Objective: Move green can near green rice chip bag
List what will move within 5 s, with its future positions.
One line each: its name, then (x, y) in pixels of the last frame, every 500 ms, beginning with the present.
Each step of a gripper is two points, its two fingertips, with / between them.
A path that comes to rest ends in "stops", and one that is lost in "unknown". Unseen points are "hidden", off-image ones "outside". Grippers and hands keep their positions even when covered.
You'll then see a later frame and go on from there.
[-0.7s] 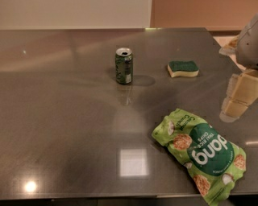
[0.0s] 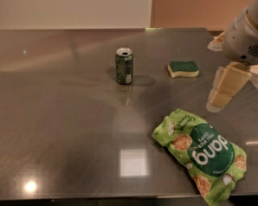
green soda can: (124, 66) (124, 66) (124, 66) (124, 66) (124, 66) (124, 66) (124, 66) (125, 66) (127, 66) (131, 65) (139, 68)
robot gripper: (212, 108)/(209, 47) (189, 91)/(190, 38) (166, 79)/(172, 33) (147, 72)/(156, 31) (133, 69)/(145, 32) (126, 71)/(138, 36) (119, 73)/(132, 41) (116, 73)/(128, 45) (119, 69)/(129, 51) (124, 66)/(133, 53) (132, 70)/(141, 56)

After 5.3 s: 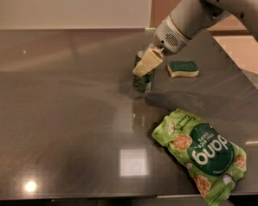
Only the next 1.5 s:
green soda can: (144, 72) (150, 82) (154, 91) (158, 98)
robot gripper: (137, 74)/(145, 59) (142, 83)/(151, 68) (146, 93)/(155, 78) (150, 100)/(159, 84)

